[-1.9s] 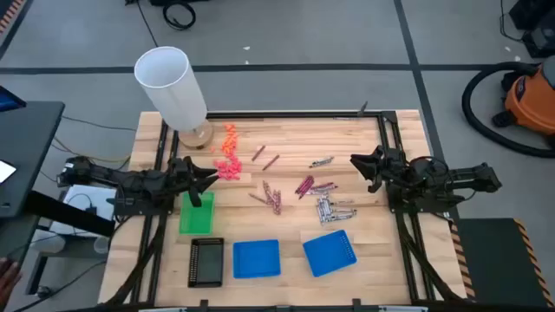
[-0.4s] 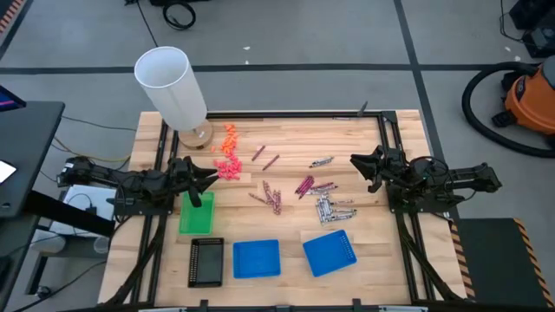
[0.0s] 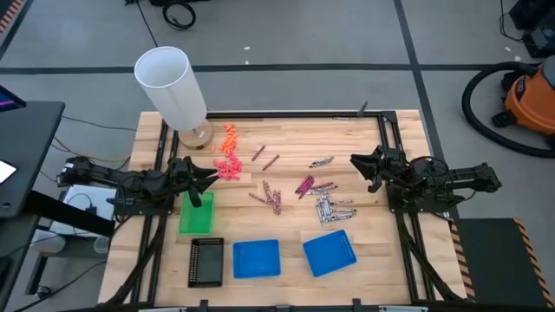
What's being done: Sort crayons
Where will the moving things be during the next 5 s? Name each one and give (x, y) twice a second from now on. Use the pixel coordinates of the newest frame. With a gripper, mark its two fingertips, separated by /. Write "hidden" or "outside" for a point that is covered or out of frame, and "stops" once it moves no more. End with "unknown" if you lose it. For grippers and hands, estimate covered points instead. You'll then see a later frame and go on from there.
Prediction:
robot's left gripper: (217, 171)/(219, 177) (217, 171)/(219, 177) (217, 171)/(219, 177) (217, 171)/(219, 177) (217, 171)/(219, 177) (217, 169)/(218, 175) (217, 169)/(218, 173) (214, 164)/(215, 169) (205, 155)/(205, 161) (205, 144)/(206, 150) (224, 158)/(227, 166)
robot's right gripper: (350, 159)/(351, 156) (350, 159)/(351, 156) (350, 159)/(351, 156) (350, 159)/(351, 156) (350, 159)/(351, 156) (350, 159)/(351, 156) (351, 158)/(351, 155) (357, 152)/(357, 149) (362, 138)/(363, 135) (360, 119)/(362, 115) (321, 124)/(324, 120)

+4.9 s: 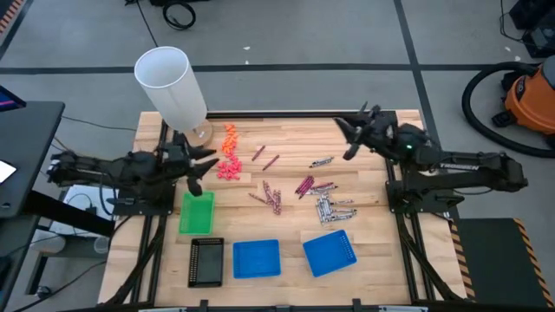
robot's left gripper: (219, 153)/(221, 160) (231, 158)/(233, 166) (236, 156)/(239, 163) stops
robot's right gripper: (332, 120)/(334, 115) (302, 131)/(304, 126) (292, 139)/(293, 135) (296, 140)/(297, 136) (311, 154)/(313, 147) (322, 159)/(323, 152) (325, 162)/(326, 156) (326, 162)/(327, 159) (327, 160)/(328, 159) (322, 156)/(322, 155) (314, 170)/(314, 169)

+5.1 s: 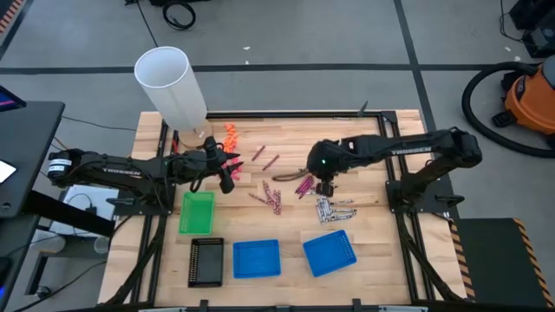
robot's right gripper: (313, 176)/(314, 174) (319, 210)/(319, 209) (335, 250)/(335, 248) (335, 244)/(334, 237) (340, 211)/(340, 206) (343, 204)/(343, 199) (344, 204)/(344, 202) (347, 199)/(347, 198) (338, 199)/(338, 198) (333, 225)/(333, 224) (332, 249)/(331, 247)

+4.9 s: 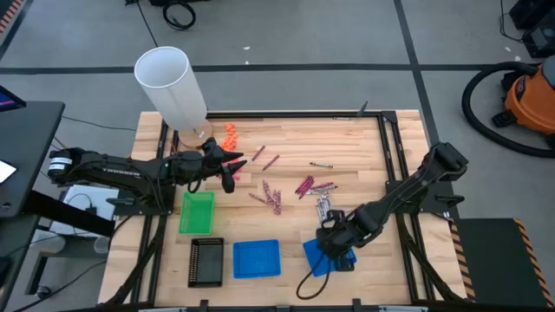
gray crayon: (321, 165) (321, 165) (321, 165) (321, 165) hidden (321, 165) hidden (321, 215) (325, 232) (328, 245) (328, 247)
robot's right gripper: (330, 248)/(330, 247) (334, 239)/(334, 233) (333, 214)/(333, 209) (323, 183)/(323, 179) (323, 168)/(323, 164) (325, 167)/(325, 165) (324, 165)/(325, 164) (324, 202)/(324, 201) (331, 240)/(331, 239) (334, 247)/(334, 244) (329, 225)/(329, 221)

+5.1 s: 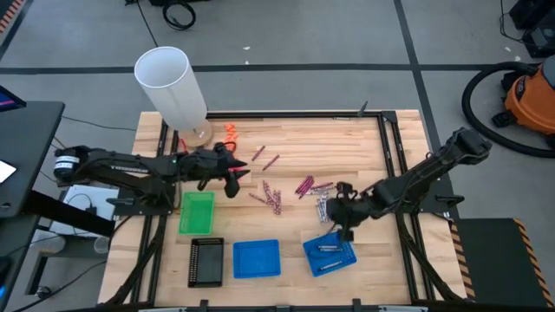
magenta crayon: (258, 153) (258, 153) (258, 154) (258, 155) (258, 155) (243, 183) hidden hidden hidden hidden (201, 217)
robot's left gripper: (248, 165)/(250, 171) (254, 153)/(258, 158) (255, 151)/(259, 155) (255, 155)/(256, 157) (258, 154)/(258, 155) (240, 183)/(241, 183) (208, 203)/(209, 204) (198, 210)/(198, 211) (198, 213)/(201, 215) (205, 200)/(209, 204) (230, 183)/(234, 187)
robot's right gripper: (328, 216)/(328, 212) (313, 200)/(314, 197) (312, 201)/(312, 197) (310, 201)/(311, 197) (310, 196)/(311, 192) (308, 188)/(309, 184) (299, 178)/(300, 174) stops

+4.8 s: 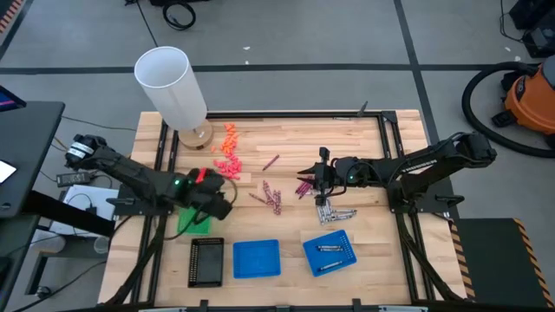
magenta crayon: (271, 162) (271, 162) (271, 162) (270, 163) (269, 164) (262, 167) (253, 172) hidden hidden hidden (198, 212)
robot's left gripper: (222, 188)/(225, 192) (240, 174)/(243, 178) (258, 161)/(260, 165) (269, 158)/(272, 162) (270, 163)/(270, 164) (262, 167)/(262, 167) (243, 173)/(244, 173) (216, 187)/(216, 188) (206, 200)/(206, 200) (201, 208)/(202, 209) (199, 208)/(199, 209)
robot's right gripper: (297, 178)/(297, 174) (297, 178)/(297, 174) (296, 182)/(296, 178) (299, 181)/(299, 177) (299, 182)/(299, 178) (302, 181)/(302, 178) (299, 165)/(299, 162) (297, 158)/(297, 154) (299, 150)/(300, 146) stops

